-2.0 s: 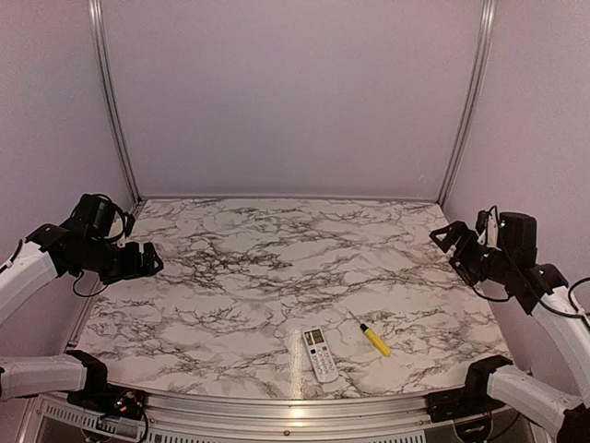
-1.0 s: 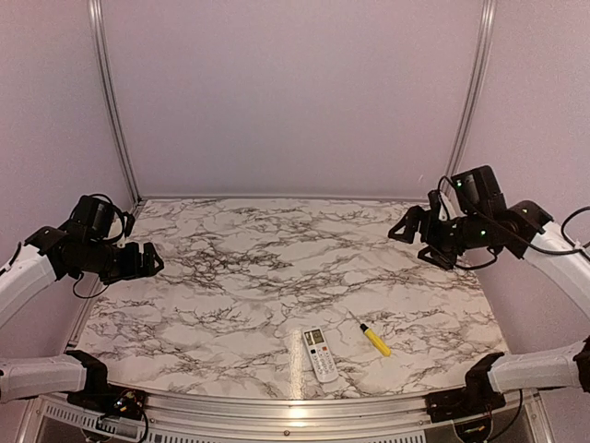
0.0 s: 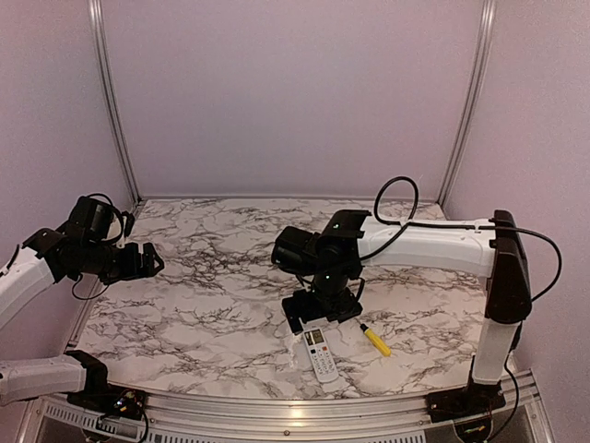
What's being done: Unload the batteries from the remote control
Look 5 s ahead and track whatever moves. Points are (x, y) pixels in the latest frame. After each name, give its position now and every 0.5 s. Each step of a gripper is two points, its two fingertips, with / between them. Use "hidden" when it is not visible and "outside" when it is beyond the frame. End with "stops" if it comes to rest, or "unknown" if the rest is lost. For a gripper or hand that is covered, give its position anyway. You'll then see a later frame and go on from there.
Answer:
white remote control: (320, 354) (320, 354) (320, 354) (323, 354) (322, 351) (297, 292) (277, 200) (244, 197) (236, 216) (230, 225) (231, 221)
robot's left gripper: (131, 271)/(163, 265) (131, 271)/(163, 265) (131, 271)/(163, 265) (133, 272)/(166, 267) (133, 273)/(167, 268) (129, 253)/(162, 247) (168, 226)/(176, 213) (181, 179)/(173, 162) (209, 184)/(199, 166) (239, 199)/(238, 186) (238, 189)/(239, 181)
robot's right gripper: (296, 331)/(337, 320) (301, 349)/(338, 337) (303, 358)/(332, 348) (309, 357)/(328, 351) (310, 355)/(327, 349) (284, 297)/(302, 294) (268, 189)/(281, 196) (233, 185)/(238, 190) (230, 210)/(230, 215) (223, 221)/(224, 225) (223, 215)/(230, 220)

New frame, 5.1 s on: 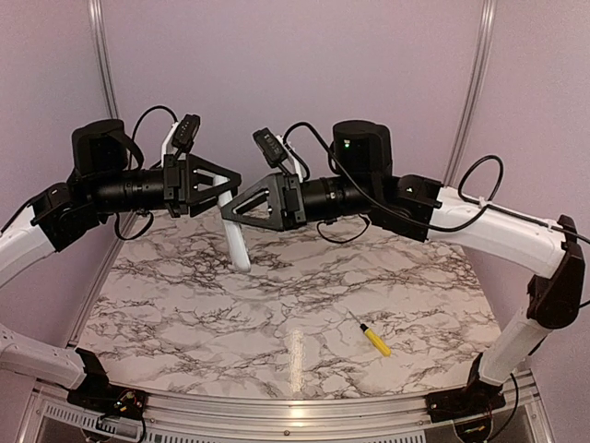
white remote control: (231, 220) (228, 204) (227, 189) (229, 176) (229, 172) (229, 172) (241, 174) (262, 180) (280, 188) (280, 197) (276, 202)
white battery cover: (235, 247) (236, 220) (238, 199) (241, 182) (242, 178) (242, 177) (255, 180) (281, 185) (306, 190) (306, 197) (302, 201)
robot's left gripper: (235, 189)/(239, 179) (211, 187)/(220, 169) (207, 177)/(211, 154) (206, 171)/(207, 147) (206, 167)/(207, 143) (207, 167)/(207, 143) (203, 181)/(208, 138) (189, 177)/(203, 150) (229, 183)/(231, 169) (247, 188)/(241, 174) (263, 204)/(262, 194)
robot's right gripper: (224, 212)/(235, 216) (232, 195)/(260, 186) (226, 207)/(252, 198) (222, 198)/(242, 191) (222, 184)/(240, 177) (226, 181)/(235, 177) (229, 189)/(235, 187) (293, 176)/(296, 177) (304, 191)/(303, 194) (297, 201)/(295, 204) (293, 205)/(292, 208)

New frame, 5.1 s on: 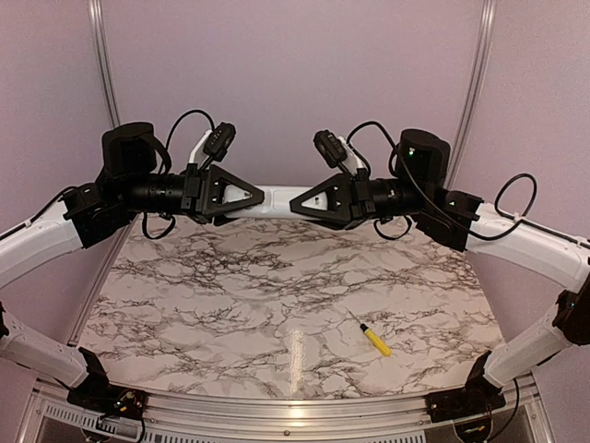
white remote control: (276, 202) (273, 201) (262, 203) (248, 208) (253, 220) (287, 220) (311, 211) (330, 202) (337, 204) (342, 205) (343, 204)
white battery cover: (301, 201) (299, 200) (286, 201) (268, 206) (273, 218) (305, 217) (329, 208) (348, 200) (355, 202) (361, 203) (362, 201)
robot's left gripper: (264, 205)/(263, 197) (265, 199)/(265, 196) (252, 201)/(254, 198) (240, 210)/(245, 206) (244, 220)/(249, 216) (282, 222)/(287, 216) (311, 203)/(315, 195) (323, 204)/(326, 196) (329, 208)/(333, 200) (334, 208)/(338, 200) (335, 206)/(338, 199)
robot's right gripper: (292, 205)/(291, 209) (290, 202)/(289, 206) (297, 189)/(305, 199) (321, 170)/(336, 185) (308, 188)/(329, 201) (331, 181)/(353, 196) (332, 181)/(353, 200) (343, 186)/(366, 201) (348, 184)/(371, 197) (351, 184)/(374, 196) (354, 188)/(376, 200)

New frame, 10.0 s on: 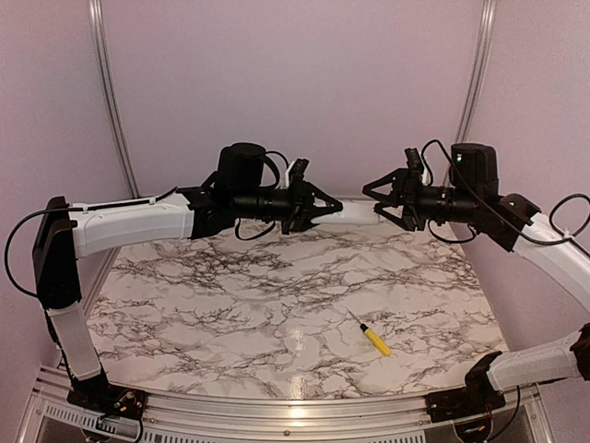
white remote control: (345, 212) (341, 209) (337, 205) (335, 205) (334, 204) (334, 207) (336, 221) (323, 237) (302, 276) (293, 304) (289, 318)
white battery cover: (362, 209) (359, 205) (355, 201) (353, 200) (352, 198) (368, 215) (424, 279) (465, 317) stops
robot's left gripper: (337, 214)/(341, 208) (334, 211)/(337, 205) (330, 207)/(334, 202) (328, 208)/(332, 202) (327, 207)/(331, 201) (324, 208)/(328, 203) (328, 219)/(333, 214) (319, 233)/(325, 229) (295, 280)/(300, 276) (290, 304)/(295, 301) (286, 317)/(292, 314)
robot's right gripper: (363, 190)/(374, 208) (362, 186)/(370, 204) (362, 180)/(367, 198) (362, 180)/(365, 198) (362, 178)/(364, 196) (364, 170)/(363, 189) (357, 181)/(352, 200) (353, 193)/(352, 210) (354, 215)/(363, 228) (362, 242)/(380, 252) (366, 256)/(385, 264)

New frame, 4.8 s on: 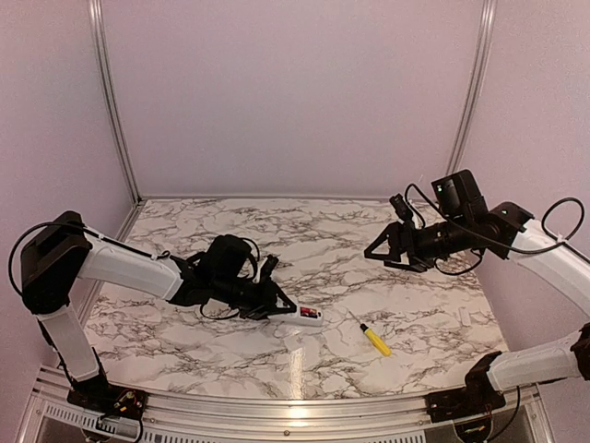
white remote control: (292, 314) (286, 323) (284, 326) stops
yellow-handled screwdriver: (372, 336) (372, 336) (372, 336) (372, 336) (372, 336) (372, 336) (372, 336) (369, 337) (362, 336) (351, 324) (330, 315)
robot's left gripper: (289, 312)/(295, 309) (282, 321)/(292, 316) (272, 322)/(292, 315) (250, 317)/(280, 316) (233, 291)/(266, 294) (231, 284)/(263, 288) (231, 285)/(263, 288) (231, 285)/(263, 288) (230, 283)/(261, 286) (255, 278)/(279, 279) (277, 282)/(291, 279)
robot's right gripper: (366, 254)/(384, 262) (366, 261)/(386, 268) (369, 269)/(390, 275) (372, 283)/(396, 285) (370, 312)/(400, 307) (372, 337)/(395, 329) (366, 353)/(384, 345) (366, 353)/(377, 347) (364, 348)/(369, 346) (348, 331)/(352, 329) (326, 329)/(328, 327)

